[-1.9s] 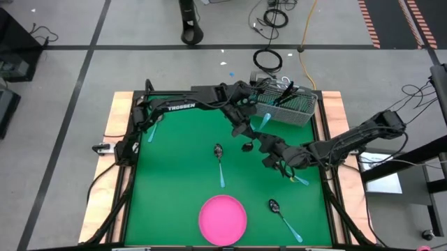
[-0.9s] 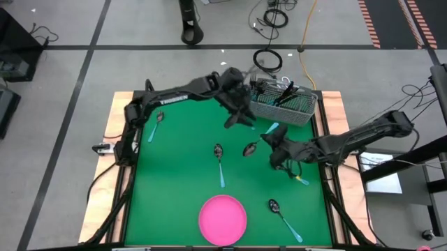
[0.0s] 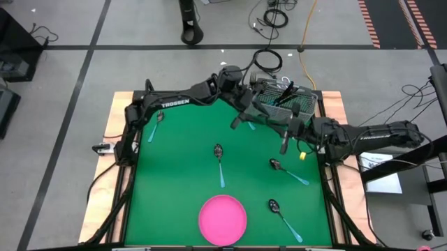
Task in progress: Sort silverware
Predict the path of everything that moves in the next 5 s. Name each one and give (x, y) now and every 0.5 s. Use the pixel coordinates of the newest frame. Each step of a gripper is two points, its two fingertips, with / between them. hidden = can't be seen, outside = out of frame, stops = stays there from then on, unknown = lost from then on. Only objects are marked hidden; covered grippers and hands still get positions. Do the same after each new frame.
blue-handled spoon: (269, 123) (269, 121) (271, 118) (277, 112) (284, 104) (282, 102) stops
robot's left gripper: (269, 116)/(264, 124) (272, 116)/(267, 124) (272, 117)/(272, 117) (276, 105)/(276, 105) (288, 102)/(288, 102) (287, 100)/(287, 100) (286, 96)/(286, 99) (284, 95)/(285, 100) (268, 90)/(267, 96) (214, 111)/(214, 117) (188, 127)/(189, 132)
robot's right gripper: (266, 123)/(266, 123) (267, 117)/(267, 117) (267, 117)/(267, 116) (285, 113)/(291, 106) (297, 116)/(303, 111) (296, 117)/(302, 112) (296, 116)/(302, 112) (296, 117)/(301, 113) (294, 120)/(299, 115) (281, 127)/(285, 120) (276, 133)/(279, 126)

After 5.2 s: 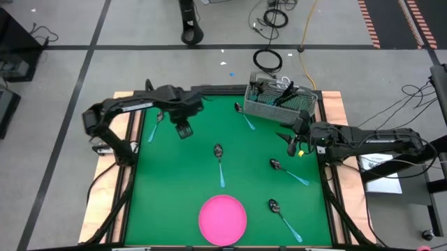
blue-handled spoon: (156, 127) (156, 127) (156, 127) (156, 127) (159, 126) (185, 115) (228, 101) (260, 110) (282, 114) (285, 108) (287, 101)
robot's left gripper: (181, 122)/(183, 128) (156, 125)/(161, 128) (155, 121)/(160, 124) (155, 124)/(160, 127) (160, 126)/(160, 126) (184, 114)/(184, 114) (226, 105)/(226, 105) (257, 126)/(257, 126) (283, 113)/(283, 113) (290, 104)/(290, 104) (290, 96)/(290, 96)

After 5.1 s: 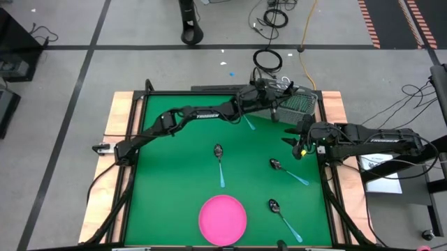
blue-handled spoon: (288, 172) (288, 172) (288, 172) (288, 172) (288, 172) (288, 172) (288, 172) (288, 172) (288, 170) (285, 166) (281, 154)
robot's left gripper: (290, 96)/(290, 96) (289, 99)/(290, 101) (289, 99)/(290, 103) (289, 101)/(290, 105) (278, 120)/(277, 124) (262, 145)/(261, 147) (261, 149)/(261, 149) (262, 151)/(262, 152) (264, 151)/(264, 152) (264, 144)/(264, 144) (271, 144)/(271, 145)
robot's right gripper: (281, 139)/(284, 132) (281, 139)/(284, 132) (281, 139)/(284, 132) (281, 139)/(284, 132) (283, 143)/(284, 137) (288, 159)/(291, 154) (284, 173)/(287, 166) (287, 177)/(289, 170) (289, 172)/(289, 171) (284, 167)/(284, 167) (277, 155)/(277, 155)

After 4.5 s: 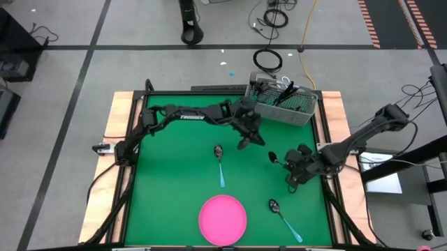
blue-handled spoon: (285, 166) (281, 154) (279, 147) (279, 145) (279, 143) (279, 140) (279, 137) (278, 110) (283, 97) stops
robot's left gripper: (264, 144)/(264, 144) (271, 144)/(271, 145) (283, 143)/(280, 150) (285, 140)/(282, 150) (285, 139)/(282, 148) (284, 140)/(283, 143) (284, 139)/(284, 139) (279, 107)/(279, 107) (286, 92)/(286, 92) (288, 94)/(288, 95) (286, 97)/(287, 97)
robot's right gripper: (284, 167)/(284, 167) (277, 155)/(277, 155) (278, 149)/(278, 149) (279, 147)/(279, 147) (279, 144)/(279, 144) (279, 143)/(279, 143) (279, 144)/(280, 140) (285, 143)/(289, 136) stops

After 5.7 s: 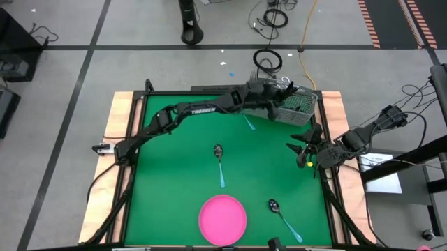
robot's left gripper: (282, 96)/(285, 102) (280, 102)/(282, 107) (275, 99)/(277, 105) (248, 110)/(247, 117) (227, 124)/(225, 131) (247, 120)/(244, 126) (247, 123)/(245, 129) (232, 140)/(229, 146) (221, 149)/(218, 155) (212, 151)/(211, 158) (220, 163)/(218, 170)
robot's right gripper: (287, 144)/(290, 137) (286, 144)/(290, 137) (286, 145)/(289, 138) (286, 146)/(289, 139) (286, 146)/(289, 139) (286, 146)/(289, 139) (285, 147)/(288, 140) (278, 169)/(279, 162) (268, 194)/(270, 187) (272, 210)/(275, 203) (278, 222)/(283, 215)

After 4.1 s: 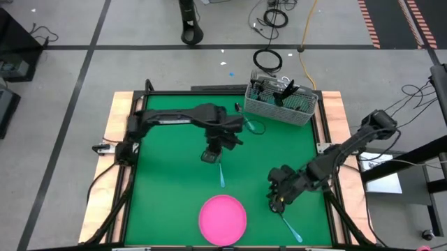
blue-handled spoon: (285, 220) (285, 220) (285, 220) (277, 207) (268, 194) (256, 176) (247, 174) (245, 171) (245, 166) (246, 147) (252, 121)
robot's left gripper: (219, 149)/(217, 156) (212, 153)/(211, 160) (220, 164)/(218, 172) (222, 166)/(220, 173) (223, 157)/(222, 165) (239, 165)/(237, 173) (247, 166)/(245, 174) (246, 168)/(246, 173) (246, 169)/(246, 169) (244, 148)/(244, 148) (255, 121)/(255, 121)
robot's right gripper: (267, 197)/(270, 190) (273, 212)/(277, 205) (279, 223)/(284, 216) (283, 220)/(284, 220) (267, 192)/(267, 192) (255, 175)/(255, 175) (246, 172)/(246, 172) (244, 169)/(244, 169) (243, 171)/(245, 167) (258, 178)/(261, 171) (276, 184)/(280, 178)

